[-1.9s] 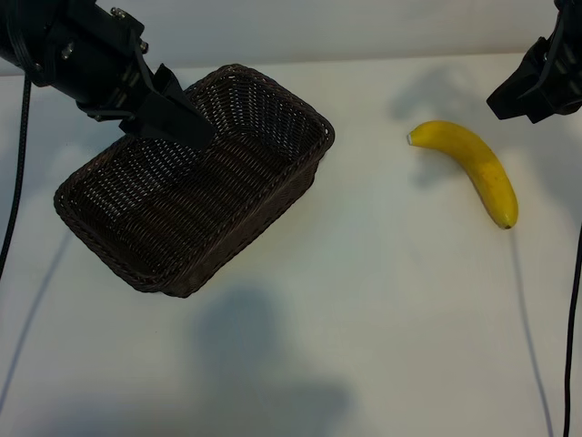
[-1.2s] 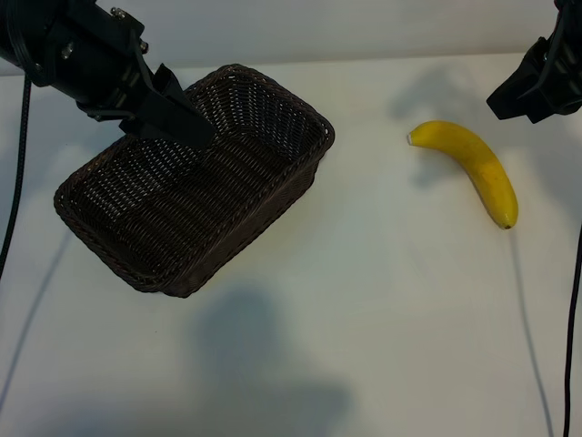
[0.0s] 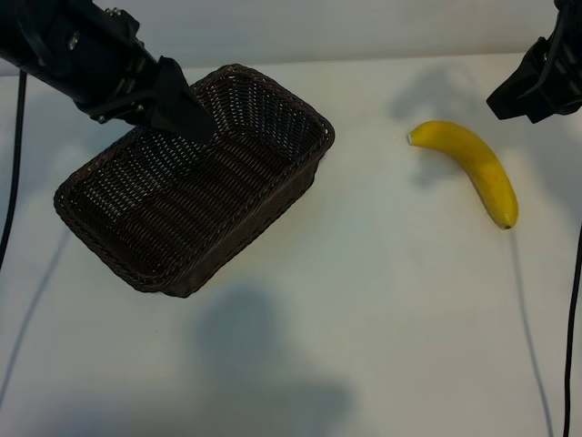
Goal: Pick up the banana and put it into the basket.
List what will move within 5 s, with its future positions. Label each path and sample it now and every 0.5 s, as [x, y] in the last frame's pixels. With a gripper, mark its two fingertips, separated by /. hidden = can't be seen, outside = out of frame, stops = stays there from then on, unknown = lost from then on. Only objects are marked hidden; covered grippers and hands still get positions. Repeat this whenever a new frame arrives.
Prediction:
robot's left gripper: [182, 128]/[211, 135] [128, 144]/[169, 140] [94, 145]/[134, 138] [73, 143]/[112, 130] [31, 215]/[69, 200] [11, 228]/[49, 210] [18, 213]/[54, 193] [45, 234]/[78, 215] [62, 254]/[92, 233] [71, 252]/[100, 230] [75, 255]/[103, 233]

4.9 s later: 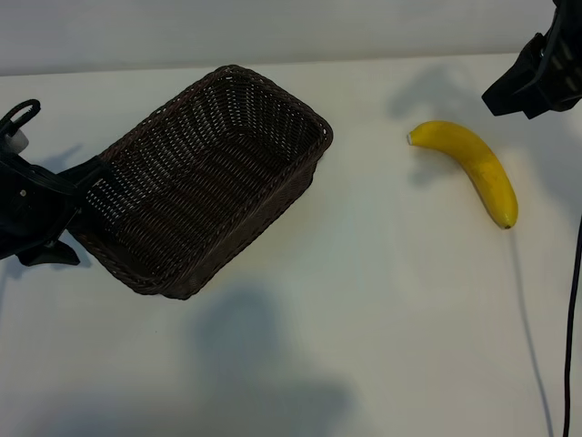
dark brown wicker basket: [194, 182] [194, 182] [194, 182] [212, 192] [226, 189] [210, 144] [203, 151] [237, 149] [279, 142] [298, 143] [295, 178]
robot's left gripper: [75, 257]/[103, 236] [79, 242]/[106, 220] [91, 249]/[114, 230] [106, 244]/[115, 236] [109, 229]/[119, 222] [75, 157]/[86, 149] [63, 165]/[75, 158] [90, 165]/[101, 160] [143, 144]/[153, 140] [171, 134]/[182, 130] [176, 168]/[187, 165]
robot's right gripper: [492, 103]/[511, 87] [492, 103]/[511, 87] [492, 103]/[511, 87] [492, 103]/[511, 87] [493, 103]/[510, 88] [495, 102]/[509, 90] [480, 99]/[494, 88] [472, 97]/[486, 86] stops

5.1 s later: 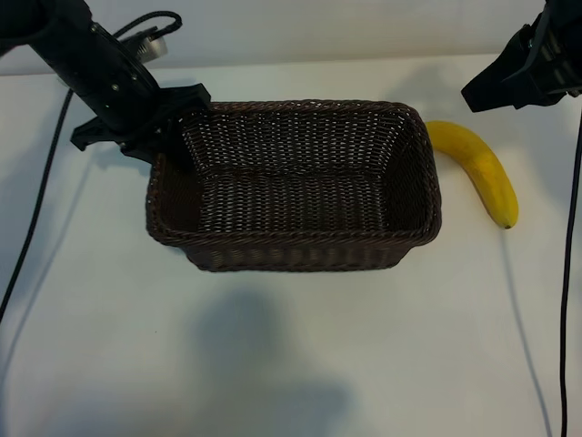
dark brown wicker basket: [295, 184] [320, 186] [325, 182] [330, 179] stops
robot's left gripper: [181, 169]/[191, 166] [210, 173]/[220, 170] [220, 167]/[229, 164] [219, 168]/[229, 165] [207, 173]/[234, 165] [203, 177]/[232, 169] [187, 171]/[216, 162] [159, 150]/[192, 143] [131, 99]/[166, 93] [163, 81]/[195, 74] [169, 160]/[198, 159]

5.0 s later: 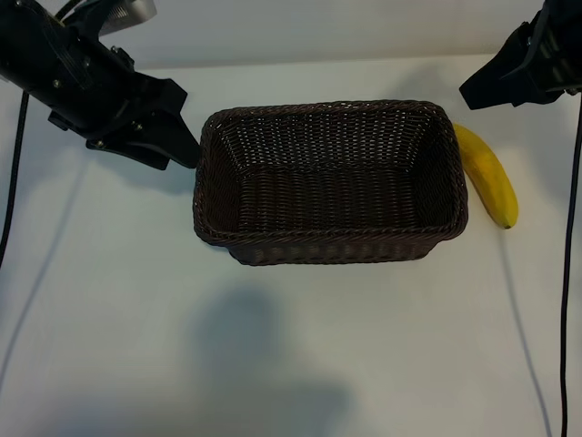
robot's right gripper: [470, 97]/[483, 86] [465, 86]/[479, 76] [487, 83]/[514, 65] [506, 88]/[551, 62] [532, 82]/[580, 59] [529, 114]/[574, 94] [538, 106]/[580, 94] [520, 120]/[560, 109] [503, 137]/[541, 127] [497, 143]/[533, 133] [479, 152]/[513, 143]

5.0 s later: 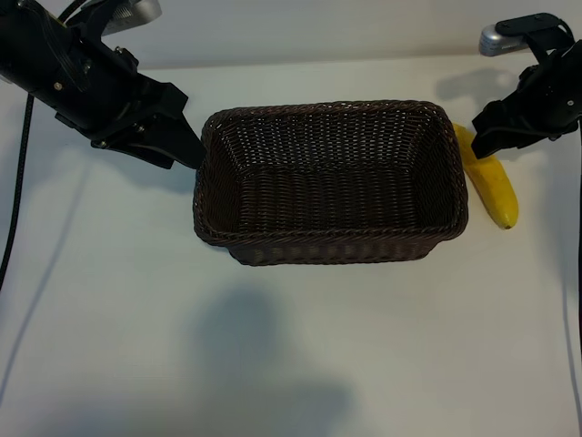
yellow banana: [472, 164] [472, 164] [472, 164] [466, 166] [468, 168] [477, 157] [491, 125] [506, 105] [499, 103] [467, 111] [436, 120]
robot's left gripper: [174, 159]/[202, 159] [174, 159]/[202, 159] [174, 160]/[202, 160] [174, 160]/[202, 160] [174, 160]/[202, 160] [174, 160]/[202, 160] [175, 160]/[202, 160] [177, 159]/[204, 159] [177, 160]/[204, 159] [182, 157]/[209, 157] [187, 156]/[213, 155]
robot's right gripper: [479, 152]/[513, 143] [468, 163]/[500, 153] [464, 164]/[496, 151] [463, 176]/[495, 163] [470, 179]/[492, 169] [477, 175]/[499, 166] [493, 138]/[518, 128] [516, 114]/[543, 103] [524, 109]/[552, 98] [523, 105]/[552, 95] [445, 133]/[470, 120]

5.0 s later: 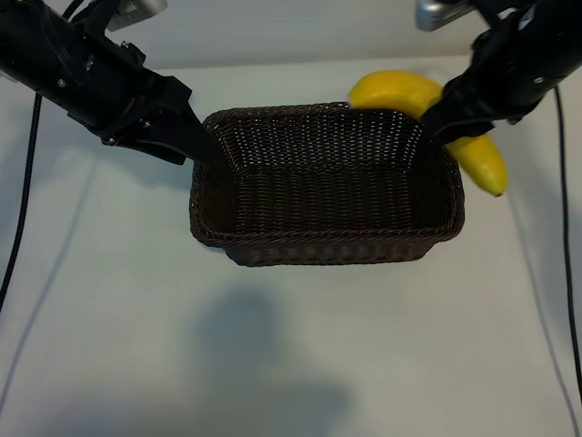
yellow banana: [436, 120] [383, 131] [374, 131] [363, 142] [347, 161] [347, 172] [342, 170] [340, 187] [337, 203] stops
robot's right gripper: [445, 133]/[470, 120] [391, 146]/[415, 128] [385, 142]/[404, 120] [379, 144]/[395, 122] [359, 171]/[374, 152] [358, 182]/[372, 162] [353, 181]/[368, 162] [353, 180]/[371, 158] [358, 137]/[376, 115] [383, 145]/[403, 125] [422, 127]/[443, 116]

